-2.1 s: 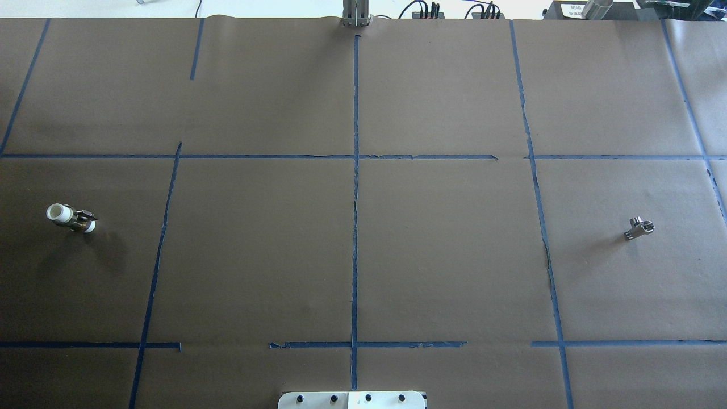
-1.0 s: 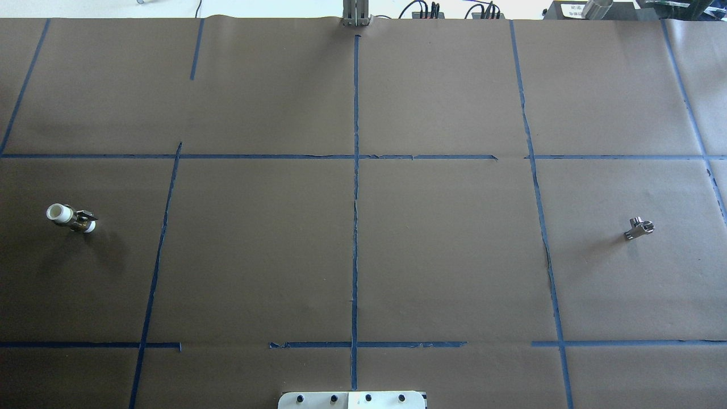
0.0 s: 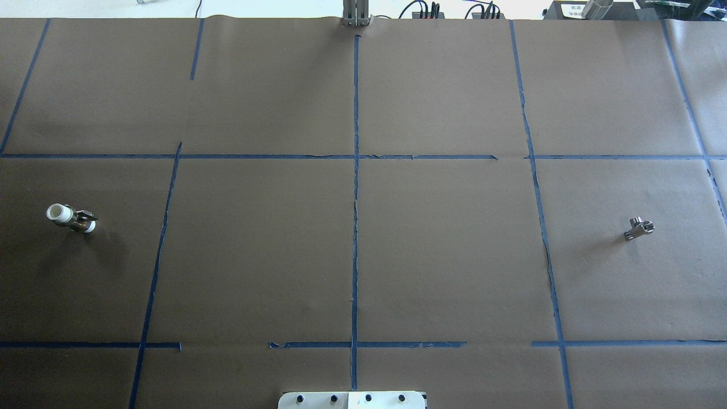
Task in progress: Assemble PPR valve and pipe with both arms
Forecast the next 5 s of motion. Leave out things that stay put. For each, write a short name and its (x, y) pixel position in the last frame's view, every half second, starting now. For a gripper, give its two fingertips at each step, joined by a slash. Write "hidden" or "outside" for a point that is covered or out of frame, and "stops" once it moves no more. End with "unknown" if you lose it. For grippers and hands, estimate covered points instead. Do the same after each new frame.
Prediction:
white PPR valve with brass body: (72, 218) (72, 218) (72, 218) (72, 218) (72, 218) (72, 218) (73, 218) (100, 213) (149, 202) (268, 211) (336, 207)
robot's left gripper: outside outside/(7, 187) (17, 201)/(62, 201) (29, 209)/(73, 210) (30, 212)/(74, 214) (39, 213)/(80, 215) (52, 215)/(76, 217) (65, 210)/(82, 211) (137, 196)/(153, 196) (262, 215)/(278, 214) (333, 205)/(350, 204)

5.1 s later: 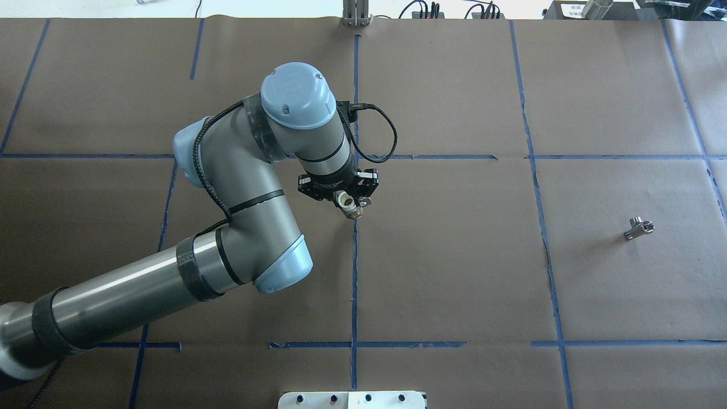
robot's left gripper: (341, 203)/(358, 202) (346, 203)/(363, 202) (345, 209)/(362, 208) (346, 209)/(363, 208) (346, 209)/(363, 208) (340, 209)/(369, 207) (327, 208)/(372, 205) (297, 216)/(344, 212) (284, 220)/(331, 216) (277, 223)/(324, 220) (277, 223)/(324, 220)
robot's right gripper: outside outside outside outside outside outside outside (710, 196)/outside (651, 204)/(689, 206) (632, 221)/(670, 222) (624, 232)/(661, 231)

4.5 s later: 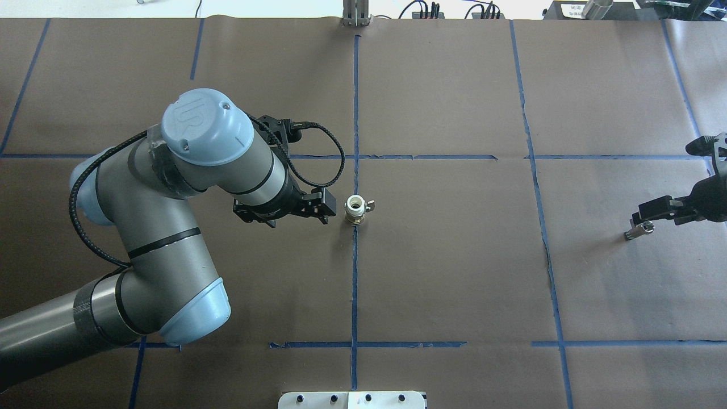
small chrome pipe fitting: (638, 228) (638, 228) (638, 228) (607, 218) (555, 200) (503, 182) (445, 180) (385, 181) (363, 193) (360, 198) (358, 200)
robot's left gripper: (277, 223)/(324, 219) (277, 223)/(324, 220) (277, 223)/(324, 220) (277, 223)/(324, 220) (273, 223)/(321, 219) (257, 227)/(305, 223) (249, 229)/(296, 226) stops
robot's right gripper: (633, 220)/(671, 220) (625, 231)/(661, 230) (627, 234)/(654, 233) (628, 231)/(640, 230) (588, 206)/(600, 208) (508, 184)/(519, 189) (419, 174)/(430, 181) (373, 181)/(385, 189) (357, 192)/(370, 199) (351, 196)/(364, 204) (349, 197)/(362, 205)

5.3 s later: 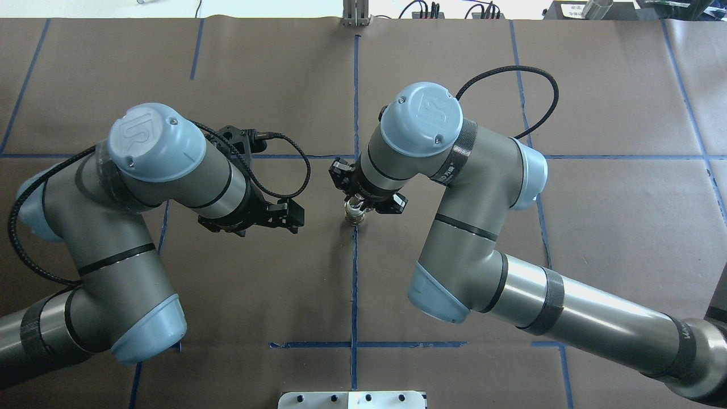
robot's left gripper: (247, 232)/(295, 229) (247, 232)/(294, 229) (247, 232)/(295, 228) (247, 231)/(295, 228) (247, 231)/(295, 228) (247, 231)/(294, 228) (239, 228)/(286, 224) (201, 227)/(248, 228) (158, 221)/(203, 229) (84, 195)/(127, 208) outside/(1, 194)
robot's right gripper: (348, 199)/(361, 207) (348, 201)/(361, 209) (349, 202)/(362, 209) (349, 202)/(362, 209) (345, 198)/(369, 212) (343, 195)/(369, 211) (391, 178)/(433, 205) (508, 197)/(554, 213) (609, 192)/(658, 197) (691, 183)/outside outside

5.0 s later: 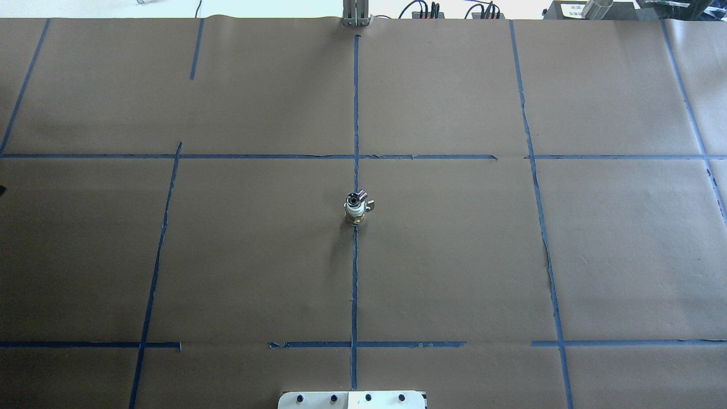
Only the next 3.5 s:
robot's left gripper: outside/(10, 195) outside outside outside outside outside stops

